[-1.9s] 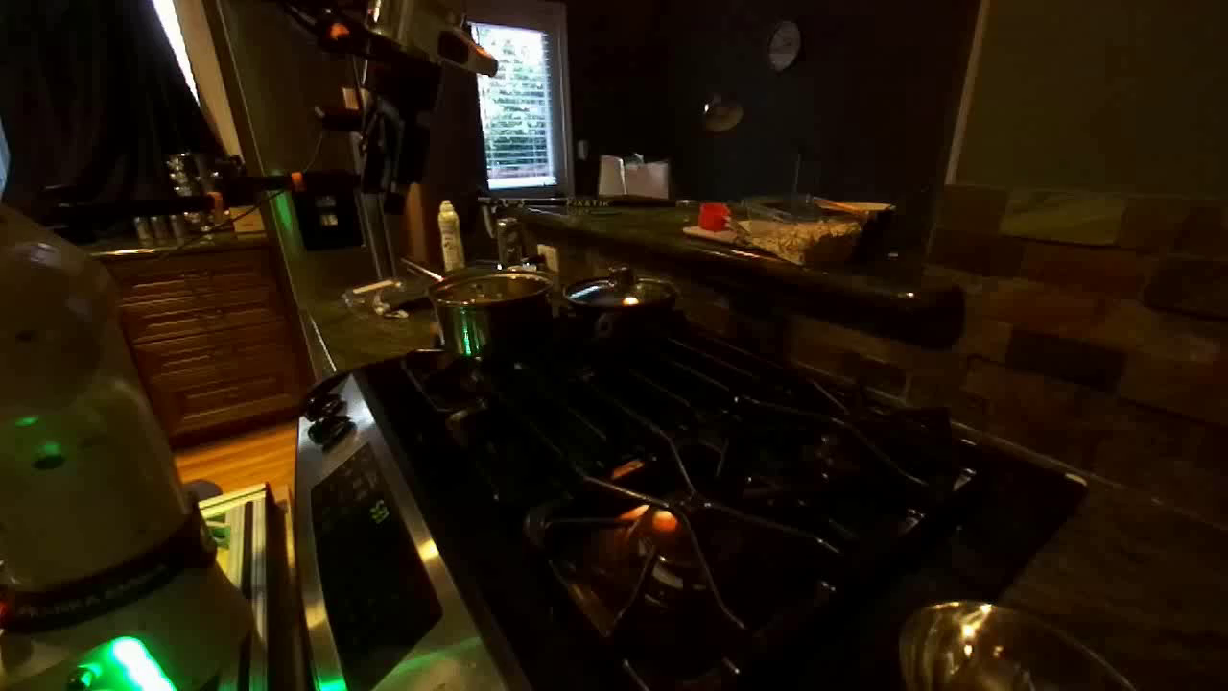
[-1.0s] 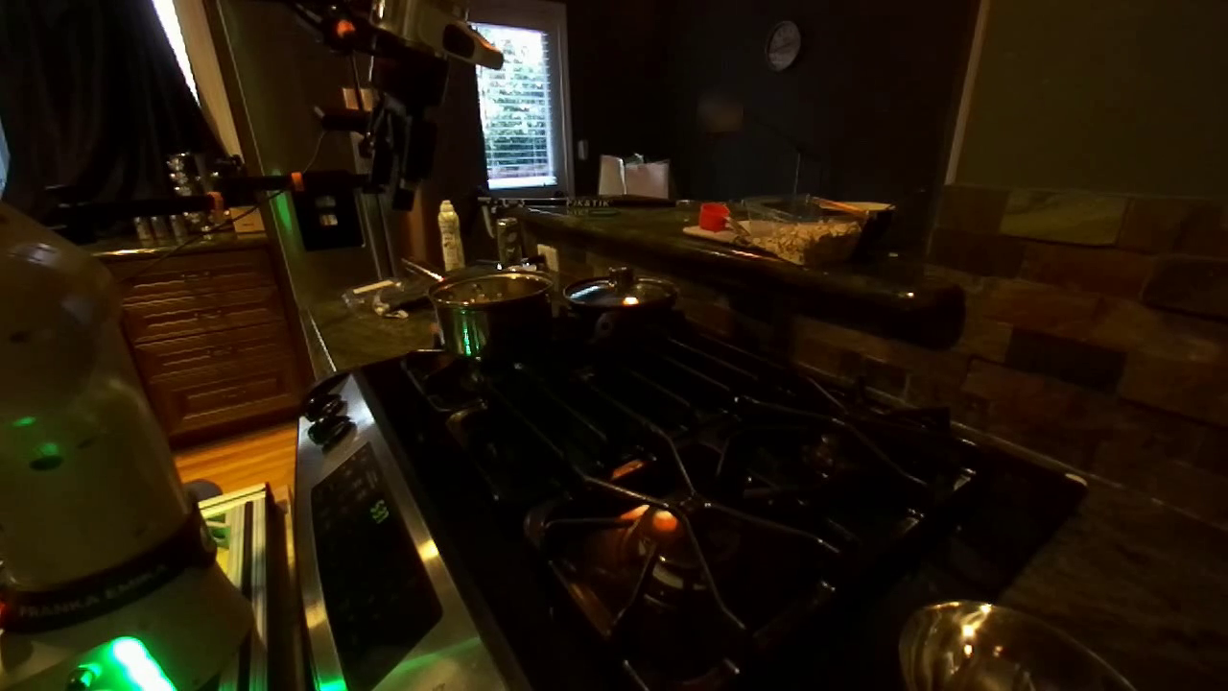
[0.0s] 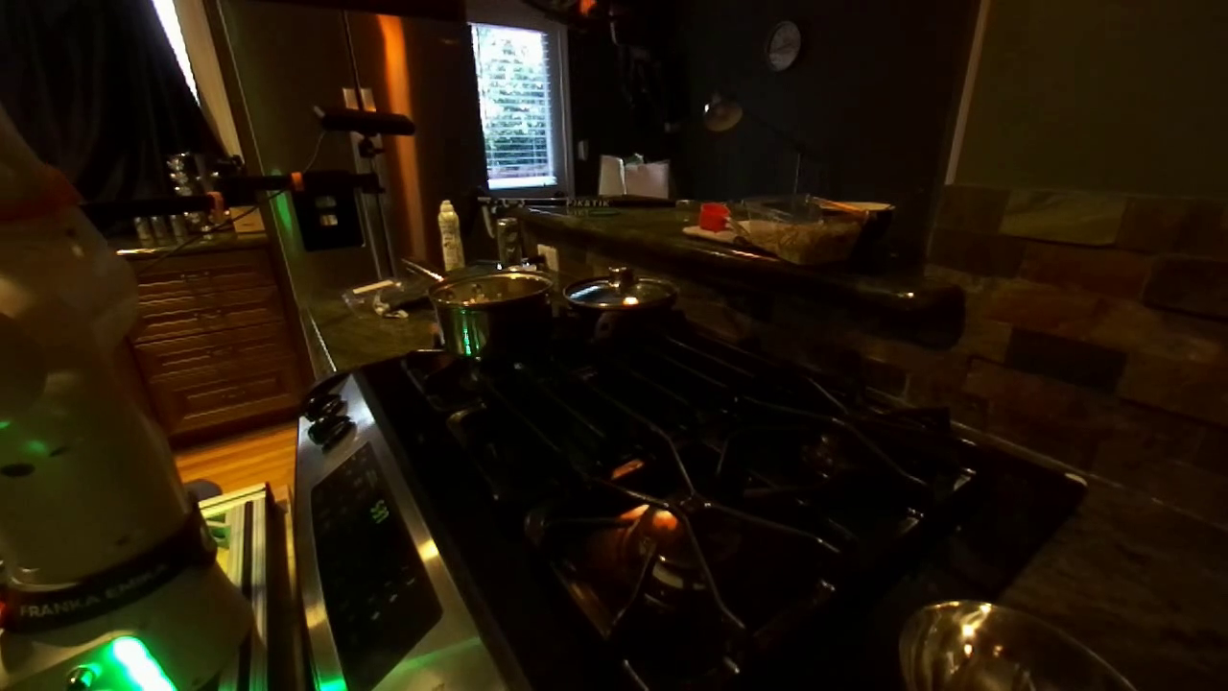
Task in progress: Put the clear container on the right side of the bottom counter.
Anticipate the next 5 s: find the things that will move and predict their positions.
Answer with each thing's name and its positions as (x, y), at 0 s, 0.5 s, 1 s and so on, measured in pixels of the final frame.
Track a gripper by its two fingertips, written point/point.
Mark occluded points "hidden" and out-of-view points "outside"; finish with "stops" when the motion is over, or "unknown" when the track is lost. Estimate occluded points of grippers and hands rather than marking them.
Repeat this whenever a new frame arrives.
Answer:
clear plastic food container: (798, 230) (798, 230) (798, 230) (798, 230) (798, 230) (795, 229) (791, 226) (785, 223) (774, 225) (764, 227) (758, 227)
black robot gripper: (647, 142)/(626, 127) (737, 168)/(752, 152) (792, 209)/(777, 194) (805, 232)/(792, 216) (806, 238)/(801, 229) (804, 233)/(802, 227) (801, 226)/(799, 221) (796, 222)/(795, 216) (783, 229)/(786, 223) (771, 235)/(777, 229) (762, 240)/(768, 233)

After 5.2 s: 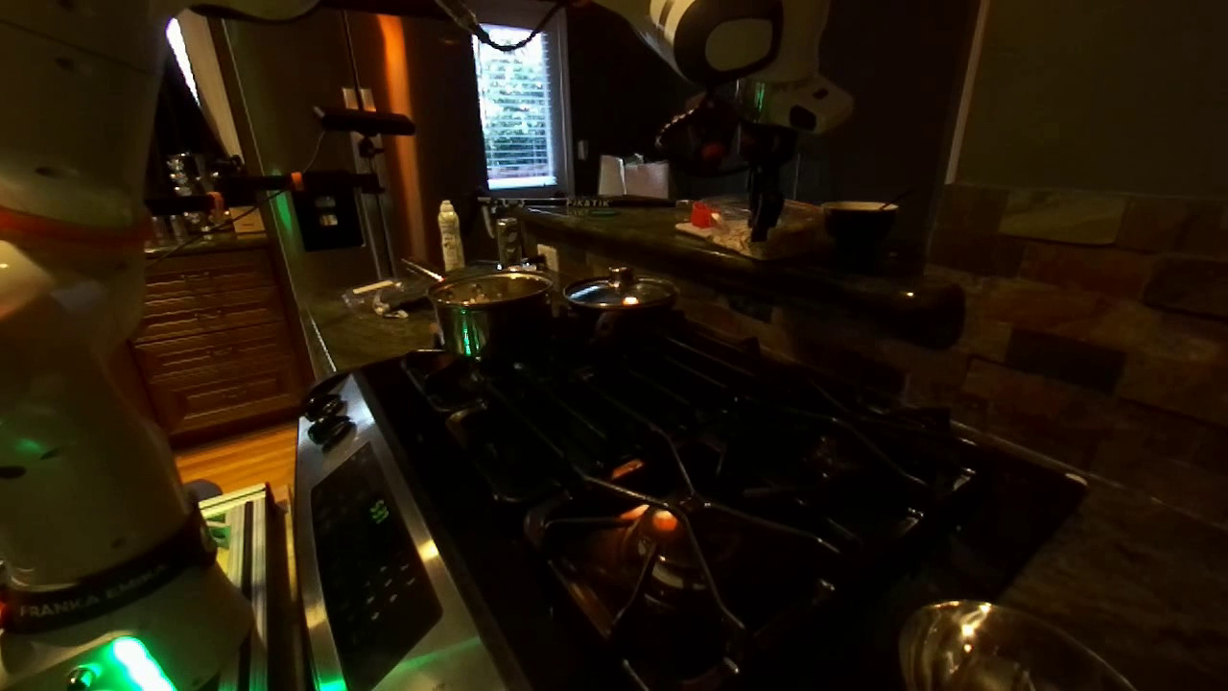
clear plastic food container: (756, 227) (749, 223) (731, 210) (713, 200) (704, 232) (714, 257) (794, 281) (950, 352) (1059, 431) (1118, 479) (1144, 521)
black robot gripper: (758, 242)/(764, 234) (758, 233)/(764, 227) (738, 215)/(744, 210) (716, 200)/(724, 196) (694, 240)/(702, 235) (691, 270)/(700, 264) (748, 291)/(761, 284) (852, 357)/(872, 349) (930, 435)/(952, 425) (987, 476)/(1011, 465) (1015, 516)/(1045, 504)

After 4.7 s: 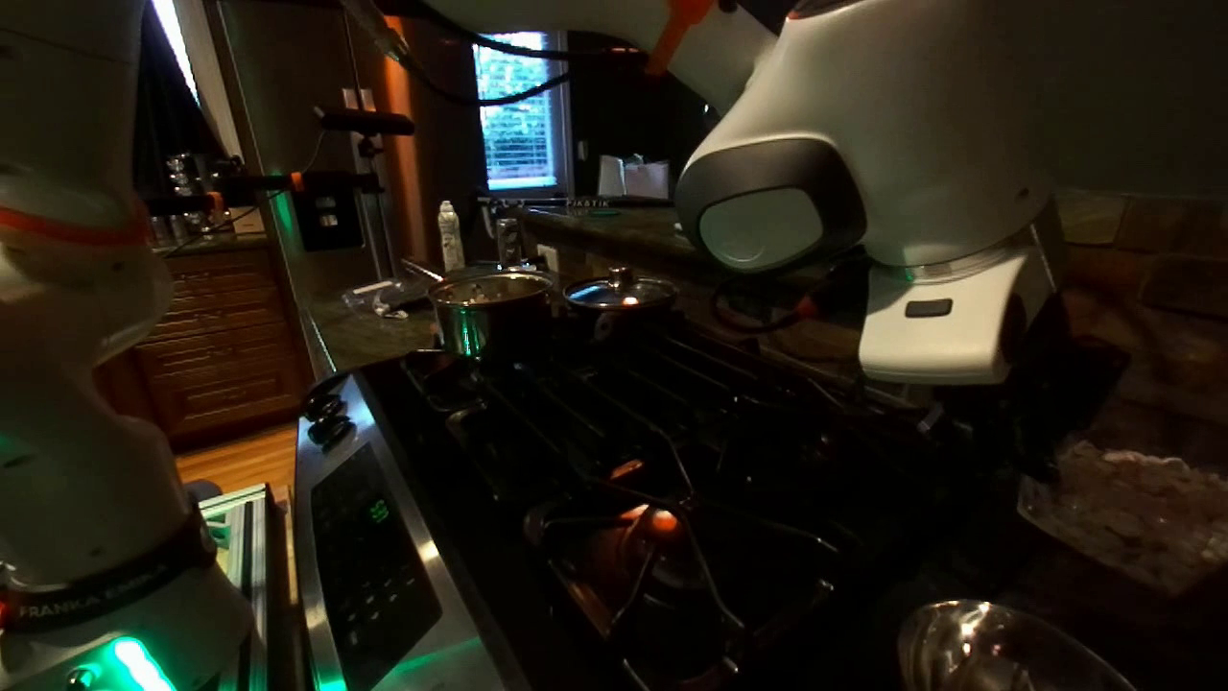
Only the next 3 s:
clear plastic food container: (1138, 495) (1148, 533) (1157, 571) (1166, 606) (1163, 603) stops
black robot gripper: (1005, 489)/(1030, 478) (1019, 530)/(1052, 517) (1033, 571)/(1074, 556) (1040, 602)/(1088, 585) (958, 499)/(1002, 464) (875, 396)/(917, 343) (825, 334)/(865, 271)

